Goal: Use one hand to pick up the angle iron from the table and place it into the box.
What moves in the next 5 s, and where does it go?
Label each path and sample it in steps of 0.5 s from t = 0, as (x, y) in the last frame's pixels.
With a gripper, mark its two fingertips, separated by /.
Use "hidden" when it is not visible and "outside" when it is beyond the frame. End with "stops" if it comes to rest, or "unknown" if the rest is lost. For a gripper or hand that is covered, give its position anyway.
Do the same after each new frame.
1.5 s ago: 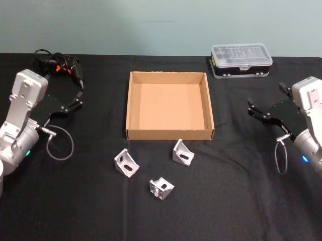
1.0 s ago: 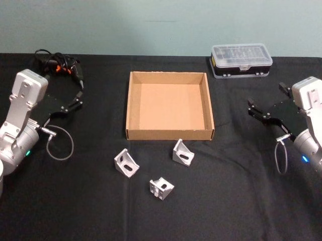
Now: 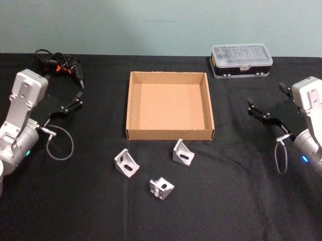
robot's right gripper: (251, 100)/(280, 85) (252, 75)/(283, 60) (230, 73)/(258, 54) (202, 102)/(224, 80) (183, 132)/(200, 106) (178, 144)/(193, 118) (183, 150)/(198, 124) (181, 160)/(194, 133) (175, 163)/(189, 136) (175, 162)/(189, 137) (177, 163)/(191, 138)

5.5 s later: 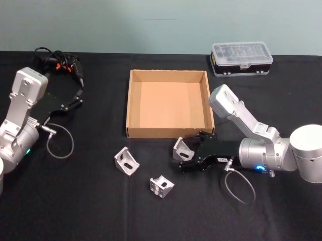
silver angle bracket: (183, 153) (184, 150) (184, 148) (182, 147) (177, 144) (175, 134) (179, 117) (184, 100) (187, 90) (188, 91) (188, 96)
robot's right gripper: (175, 165)/(189, 140) (177, 158)/(188, 139) (180, 154)/(187, 143) (178, 153)/(185, 142) (176, 149)/(182, 138) (166, 137)/(172, 126) (176, 97)/(184, 87) (180, 93)/(189, 84) (182, 93)/(192, 84) (183, 92)/(192, 84) (178, 97)/(197, 81)

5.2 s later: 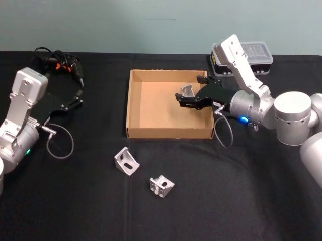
robot's right gripper: (178, 98)/(198, 81) (178, 95)/(198, 78) (175, 86)/(194, 65) (167, 113)/(178, 85) (166, 148)/(170, 117) (169, 176)/(167, 143) (167, 192)/(163, 158) (164, 204)/(159, 170) (163, 206)/(159, 171) (162, 198)/(160, 172) (163, 187)/(162, 177)

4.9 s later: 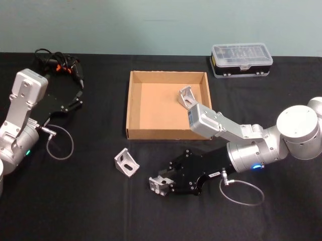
silver angle bracket: (160, 185) (158, 181) (155, 175) (162, 142) (169, 110) (173, 85) (167, 90) (165, 93) (165, 100) stops
robot's right gripper: (163, 188)/(162, 176) (162, 183)/(162, 180) (159, 177)/(159, 174) (156, 132)/(157, 129) (171, 87)/(172, 85) (173, 87)/(175, 85) (166, 92)/(167, 90) (163, 93)/(166, 89) (158, 97)/(167, 84) (158, 96)/(174, 74) (156, 84)/(174, 59)

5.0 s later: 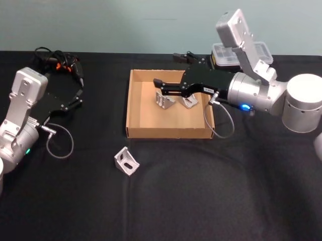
silver angle bracket: (126, 163) (126, 163) (126, 163) (126, 163) (126, 163) (126, 163) (126, 163) (126, 163) (126, 162) (126, 162) (123, 155)
robot's right gripper: (156, 84)/(174, 59) (139, 119)/(154, 89) (133, 149)/(147, 119) (130, 168)/(143, 137) (129, 174)/(141, 143) (127, 177)/(140, 147) (124, 176)/(137, 146) (119, 176)/(132, 146) (113, 175)/(126, 146) (116, 174)/(127, 149) (120, 170)/(126, 156)

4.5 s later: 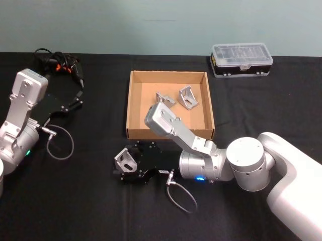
silver angle bracket: (126, 162) (123, 155) (121, 148) (124, 129) (148, 106) (161, 105) (159, 108) (150, 110) stops
robot's right gripper: (116, 174)/(127, 149) (120, 170)/(126, 156) (119, 168)/(125, 153) (115, 138)/(122, 123) (144, 106)/(153, 94) (155, 111)/(164, 99) (153, 112)/(162, 101) (151, 117)/(166, 98) (151, 107)/(171, 85) (180, 85)/(204, 64) (209, 84)/(235, 66)

